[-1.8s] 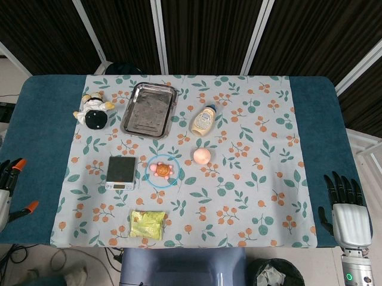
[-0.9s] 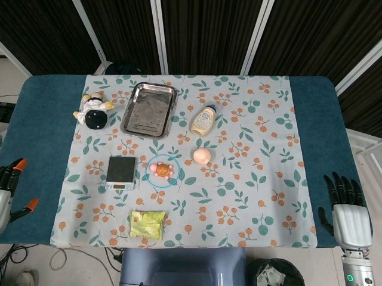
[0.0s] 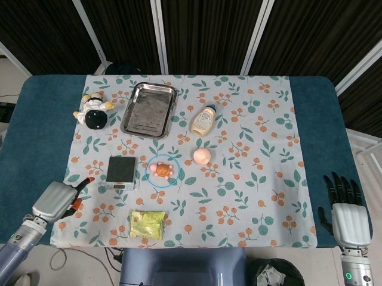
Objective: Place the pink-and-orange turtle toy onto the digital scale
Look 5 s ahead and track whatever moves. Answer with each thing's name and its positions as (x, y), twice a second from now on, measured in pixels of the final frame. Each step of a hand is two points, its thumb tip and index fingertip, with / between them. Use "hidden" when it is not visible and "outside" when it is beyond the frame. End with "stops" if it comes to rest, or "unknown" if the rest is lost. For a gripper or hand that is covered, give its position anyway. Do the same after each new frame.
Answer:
left robot hand: (81, 199)/(94, 178) (90, 201)/(103, 182) (95, 202)/(108, 184) (95, 203)/(107, 186) (95, 203)/(107, 185) (95, 203)/(107, 185) (95, 203)/(108, 185) (93, 203)/(105, 179) (106, 189)/(120, 154) (137, 177)/(154, 143) (156, 178)/(174, 148)

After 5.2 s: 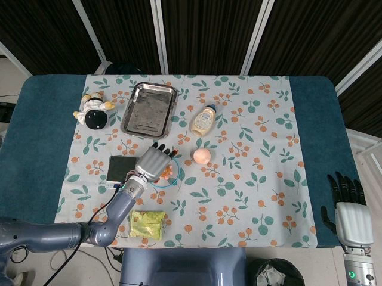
pink-and-orange turtle toy: (162, 170) (162, 170) (162, 170) (162, 170) (154, 166) (130, 161) (122, 166) (122, 167) stops
left robot hand: (159, 179)/(177, 151) (161, 179)/(177, 157) (161, 178)/(175, 159) (161, 177)/(174, 163) (153, 174)/(166, 158) (128, 170)/(140, 153) (121, 173)/(132, 158) (121, 175)/(132, 161) (118, 175)/(130, 160) (115, 175)/(131, 152) (93, 171)/(104, 140)

